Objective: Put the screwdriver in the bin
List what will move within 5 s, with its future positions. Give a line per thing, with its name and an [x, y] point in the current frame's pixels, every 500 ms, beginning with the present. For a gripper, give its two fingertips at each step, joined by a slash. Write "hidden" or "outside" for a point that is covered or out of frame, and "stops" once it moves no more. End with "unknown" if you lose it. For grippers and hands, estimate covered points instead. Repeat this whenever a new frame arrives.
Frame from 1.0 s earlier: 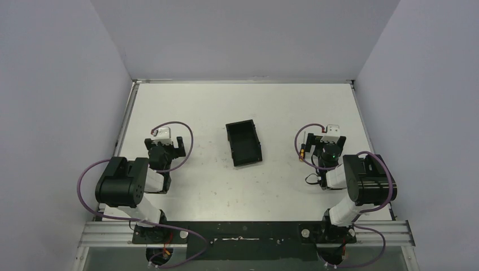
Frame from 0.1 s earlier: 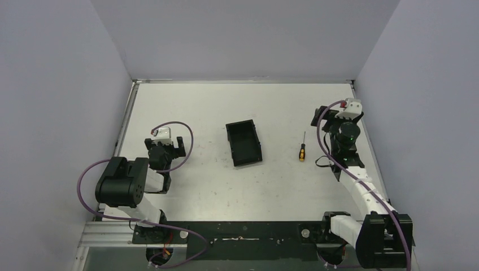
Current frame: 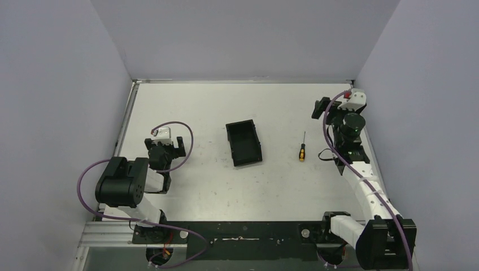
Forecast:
screwdriver with black and orange handle: [302, 147] [302, 147] [302, 147] [302, 147] [300, 147] [306, 139] [313, 128] [307, 120] [277, 119] [249, 127] [248, 140]
right gripper: [314, 117]/[329, 123] [309, 95]/[323, 100] [301, 114]/[316, 116] [295, 138]/[313, 140] [297, 150]/[303, 150] [303, 142]/[308, 143] [310, 131]/[316, 131] [305, 124]/[310, 124] [275, 122]/[280, 122] [248, 130]/[253, 129] [248, 144]/[252, 141]

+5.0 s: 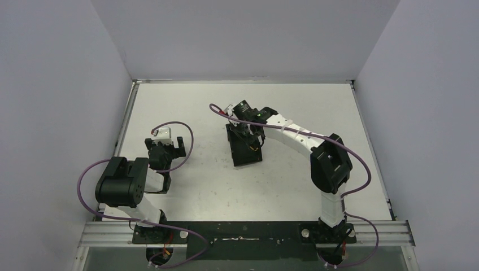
right gripper: [248, 144]/[252, 141] [246, 147]/[252, 144] [243, 148]/[252, 146] [235, 139]/[252, 139] [256, 124]/[269, 122] [303, 134]/[316, 139] [309, 144]/[321, 150] [305, 142]/[318, 148] [306, 143]/[319, 149] stops

